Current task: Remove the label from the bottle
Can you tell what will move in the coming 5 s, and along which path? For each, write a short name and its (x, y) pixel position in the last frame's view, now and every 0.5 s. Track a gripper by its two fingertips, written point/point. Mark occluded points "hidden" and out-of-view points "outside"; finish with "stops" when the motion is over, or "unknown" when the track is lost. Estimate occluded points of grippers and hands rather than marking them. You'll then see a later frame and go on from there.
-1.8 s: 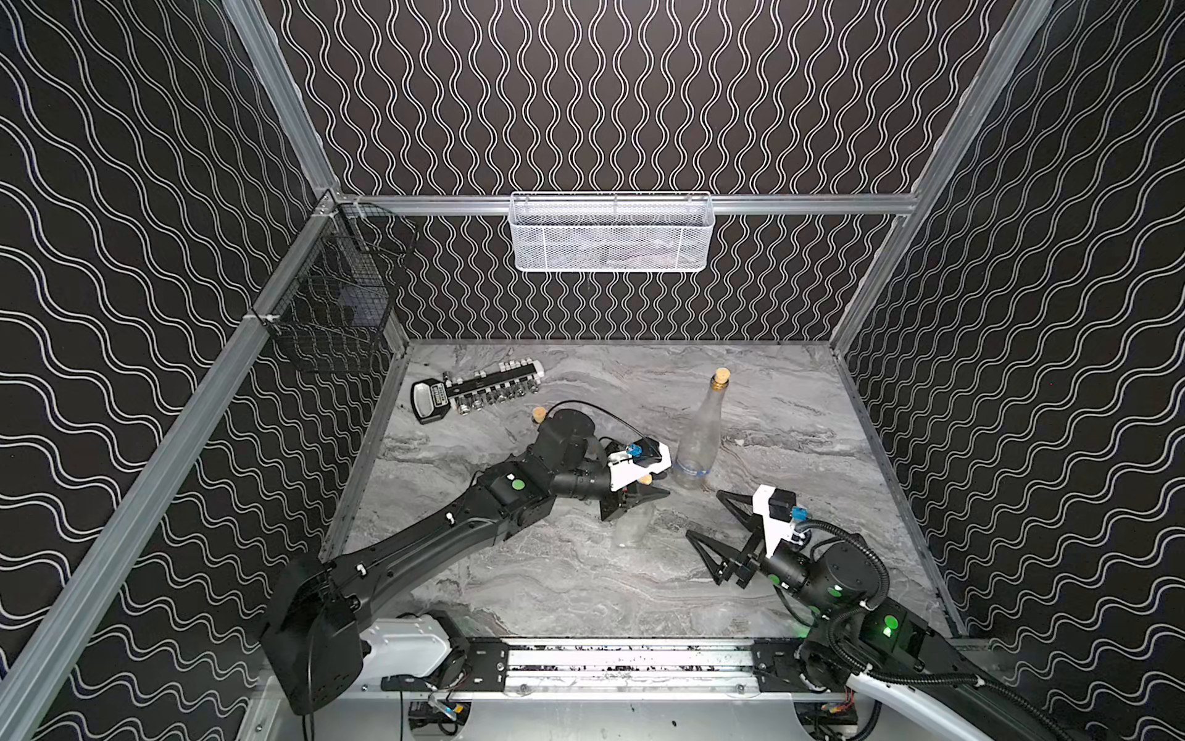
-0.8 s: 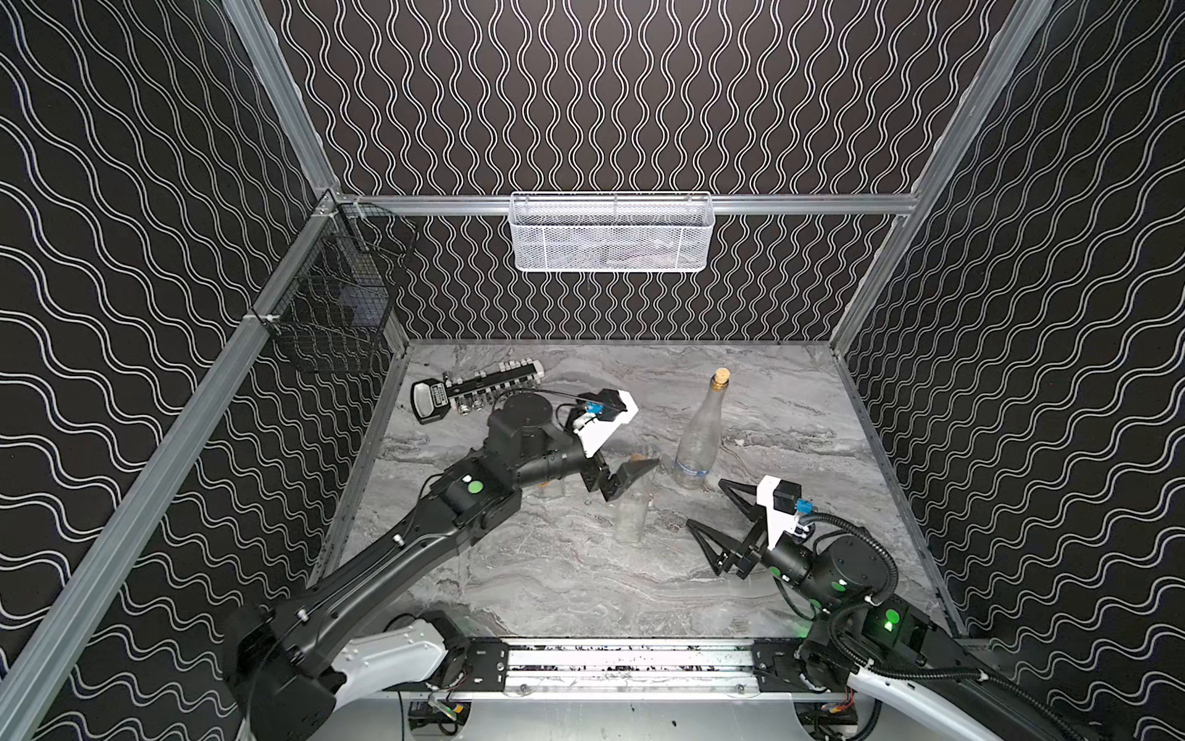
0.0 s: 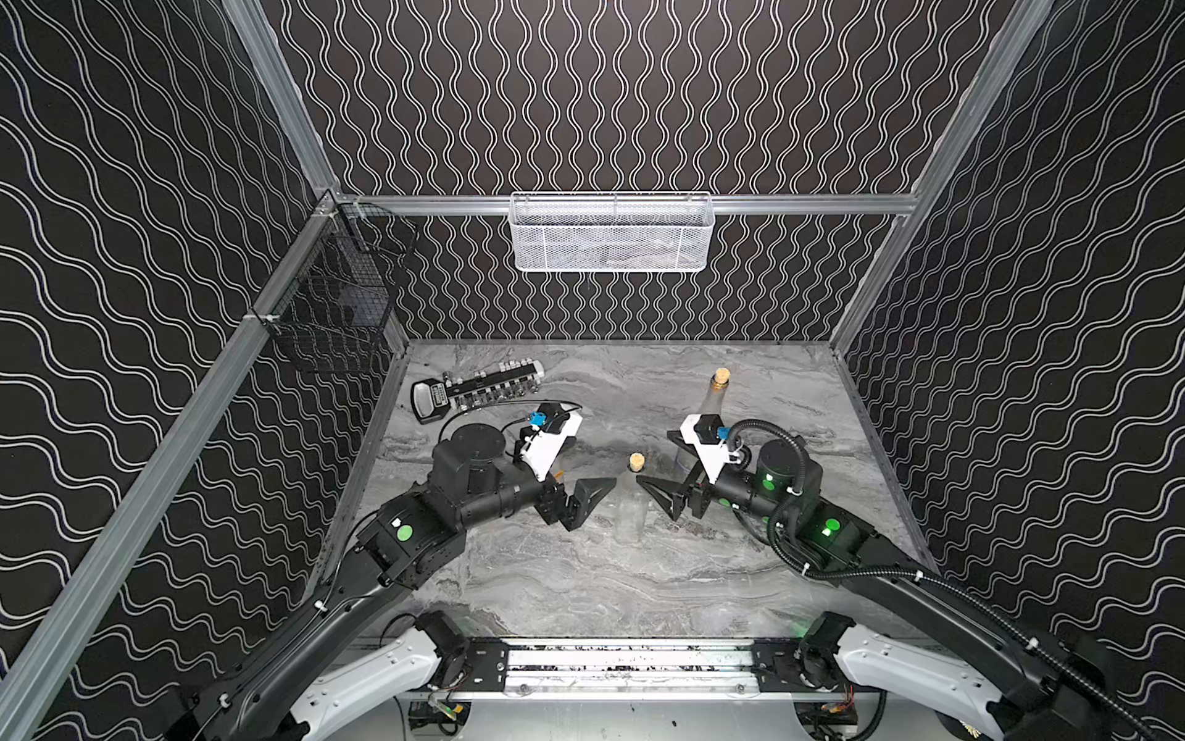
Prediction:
clear corked bottle (red label): (631, 504) (631, 504) (632, 503) (634, 500) (642, 494) (651, 490) stops
robot's left gripper: (577, 442)/(615, 482) (580, 449)/(616, 489) (581, 450)/(617, 490) (575, 448)/(613, 487) (571, 443)/(610, 484) (579, 446)/(615, 490) (582, 445)/(617, 490) (603, 447)/(633, 494) (644, 444)/(677, 485) (662, 440)/(685, 465) (669, 448)/(679, 460)
robot's right gripper: (637, 478)/(666, 436) (623, 479)/(646, 438) (622, 476)/(631, 455) (633, 459)/(641, 448) (641, 443)/(656, 438) (657, 441)/(673, 439) (644, 443)/(676, 439) (666, 448)/(712, 430) (700, 494)/(741, 480) (680, 526)/(715, 504) (667, 538)/(694, 515)

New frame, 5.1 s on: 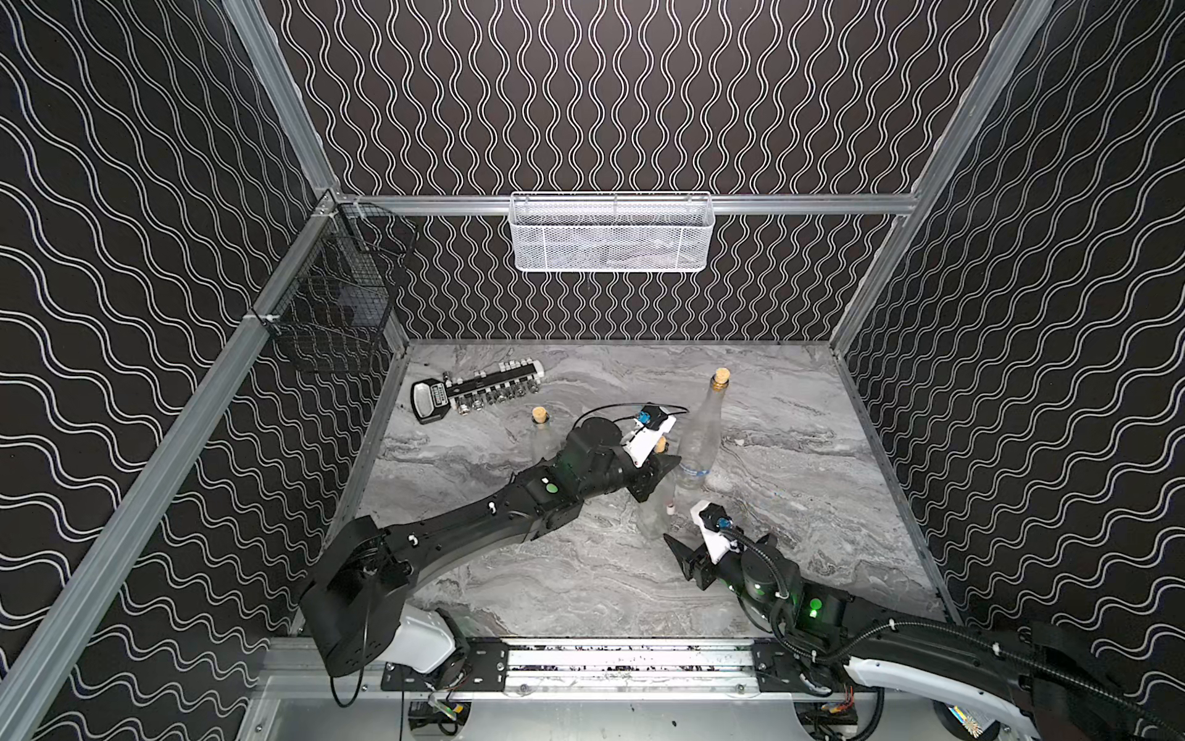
robot's left gripper: (669, 448)/(680, 460) (669, 451)/(680, 463) (669, 452)/(679, 464) (669, 452)/(679, 464) (667, 452)/(677, 465) (662, 452)/(673, 465) (657, 451)/(668, 464) (656, 452)/(667, 466) (656, 459)/(666, 473) (658, 469)/(666, 484) (662, 476)/(668, 492)
robot's right gripper: (665, 536)/(691, 514) (665, 524)/(689, 506) (663, 510)/(684, 495) (665, 508)/(675, 501) (672, 505)/(673, 504) (677, 505)/(678, 504) (678, 504)/(680, 503) stops

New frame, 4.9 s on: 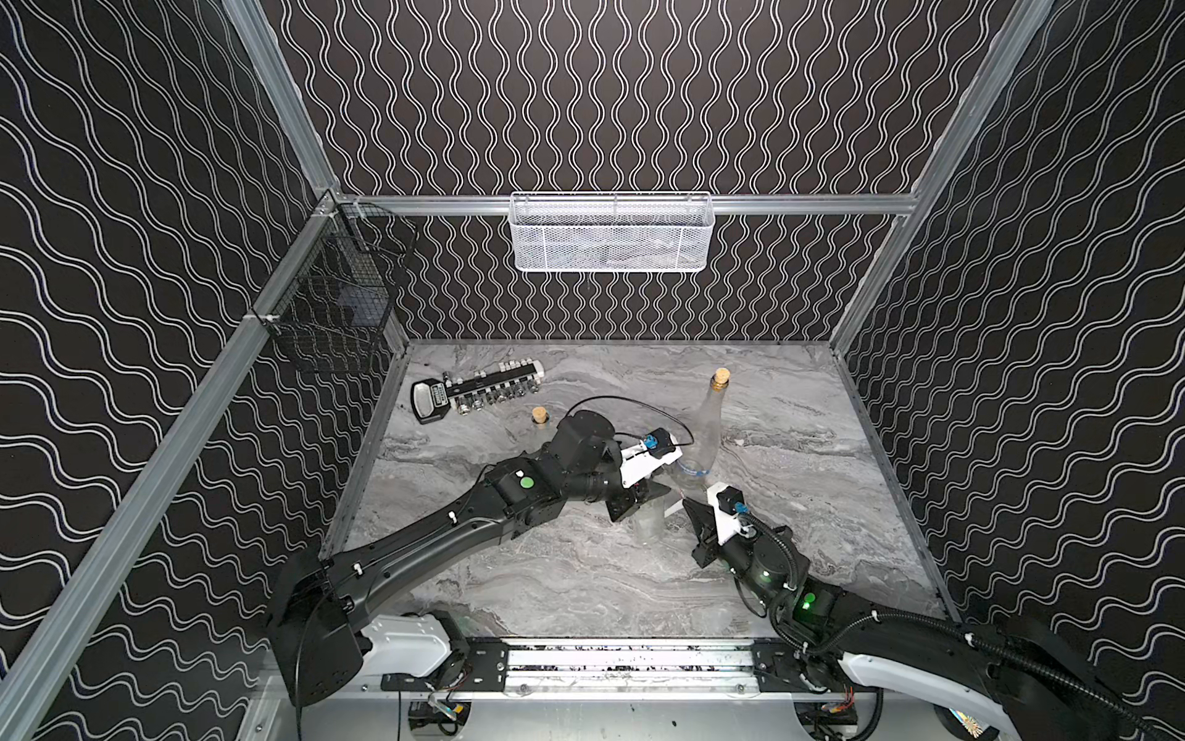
clear corked bottle (red label): (646, 504) (642, 510) (638, 517) (617, 509) (572, 485) (525, 469) (474, 437) (511, 407) (543, 383) (551, 381) (554, 378)
small red and white label: (674, 508) (678, 501) (681, 495) (677, 498) (666, 512) (662, 515) (659, 513) stops
robot's left gripper: (662, 474)/(668, 490) (664, 484)/(669, 501) (660, 501)/(664, 518) (643, 473)/(649, 492) (573, 444)/(587, 459) (523, 422)/(540, 432) (466, 385)/(483, 386) (492, 351)/(506, 350) (535, 338)/(549, 339) (544, 337)/(568, 341) (534, 320)/(575, 329)
robot's right gripper: (685, 501)/(686, 500) (686, 502)/(687, 501) (691, 499)/(692, 498) (681, 495)/(682, 494) (665, 517)/(667, 516) stops

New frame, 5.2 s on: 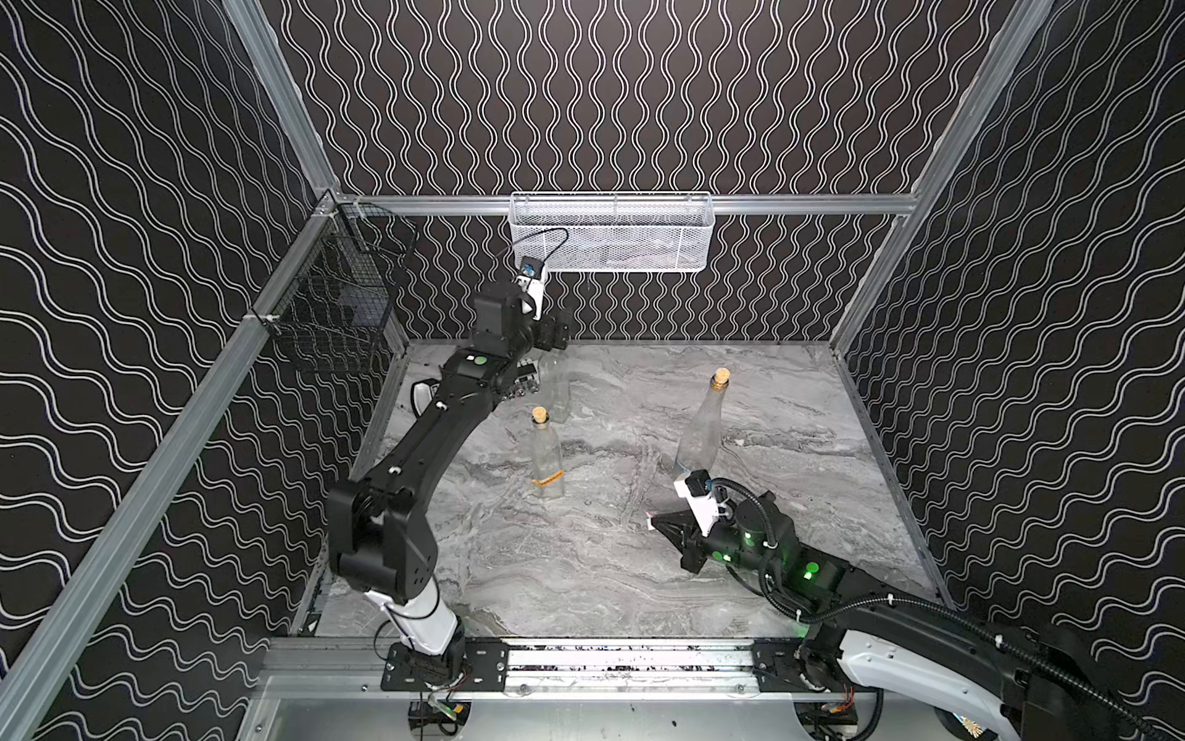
small red and white label: (650, 521) hidden hidden hidden hidden hidden (542, 615) stops
robot's left gripper: (521, 297)/(569, 310) (454, 299)/(516, 309) (376, 401)/(446, 396) (375, 404)/(445, 401) (376, 405)/(446, 402) (382, 404)/(451, 403) (449, 388)/(508, 399) (516, 398)/(558, 420) (538, 406)/(567, 427) (553, 412)/(564, 420) (551, 414)/(561, 420)
robot's right gripper: (652, 521)/(653, 520) (642, 591)/(642, 591) (558, 621)/(559, 619) (531, 618)/(532, 614) (526, 627)/(535, 606) (530, 615)/(541, 589) (604, 526)/(630, 494) (631, 512)/(659, 477) (634, 538)/(652, 495) (633, 540)/(649, 498) (638, 530)/(654, 498)

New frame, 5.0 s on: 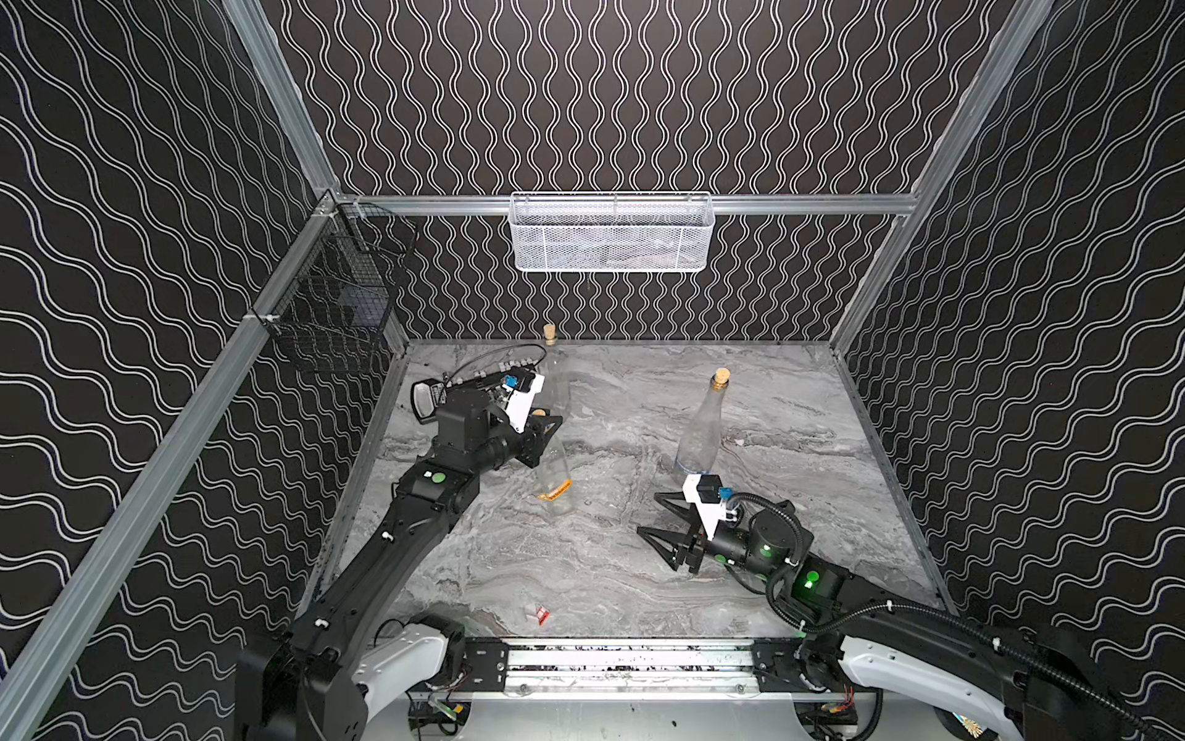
clear corked bottle (orange label): (550, 465) (569, 475) (588, 479) (594, 476) (594, 476) (594, 476) (596, 476) (598, 479) (597, 482) stops
robot's left gripper: (551, 414)/(561, 420) (563, 423)/(576, 426) (579, 422)/(593, 423) (583, 423)/(617, 428) (567, 404)/(618, 427) (579, 417)/(609, 446) (602, 434)/(615, 454) (610, 437)/(617, 447) (587, 435)/(601, 440) stops
robot's right gripper: (638, 530)/(654, 498) (636, 559)/(658, 522) (638, 542)/(665, 508) (641, 540)/(669, 506) (641, 542)/(669, 506) (639, 552)/(664, 513) (645, 554)/(670, 515) (645, 548)/(670, 513) (631, 555)/(655, 522) (604, 547)/(628, 522) (597, 531)/(618, 514)

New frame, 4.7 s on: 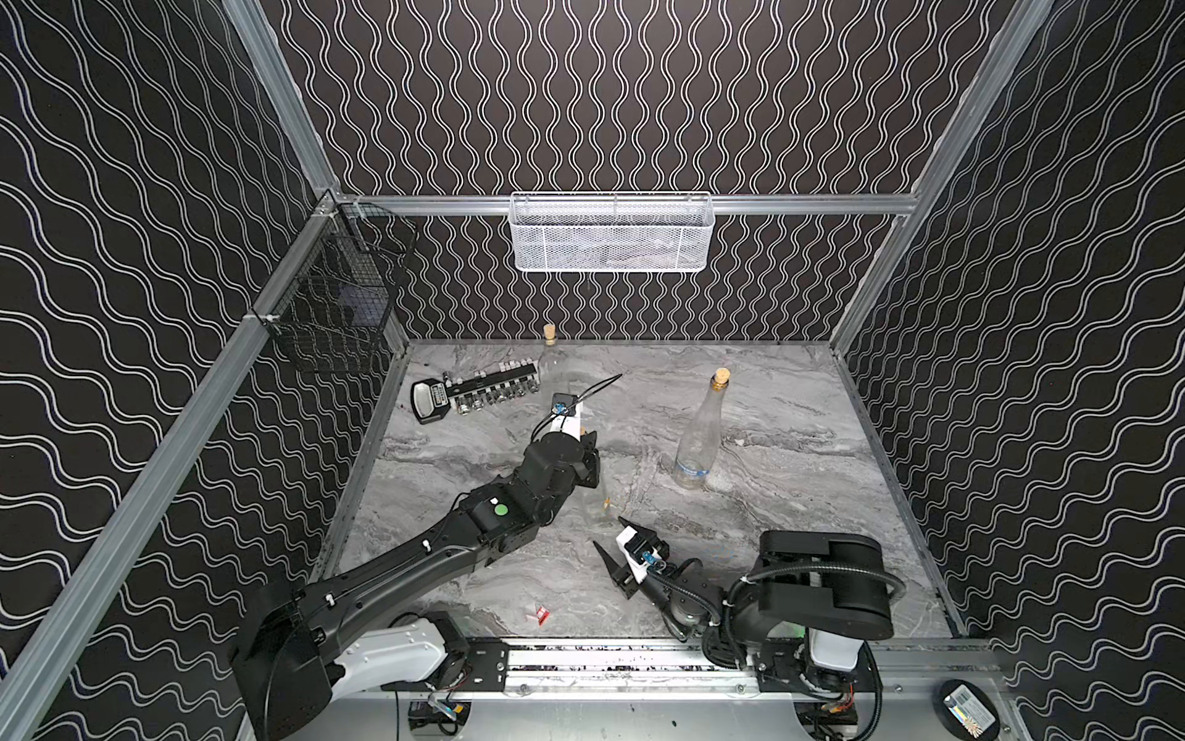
robot's right gripper: (596, 541)/(620, 519) (596, 524)/(615, 509) (591, 517)/(608, 505) (593, 513)/(606, 504) (595, 509)/(604, 503) (596, 507)/(598, 506) (600, 509)/(601, 508) (601, 509)/(602, 508) (601, 509)/(602, 508) (604, 508)/(606, 507) (586, 533)/(610, 510)

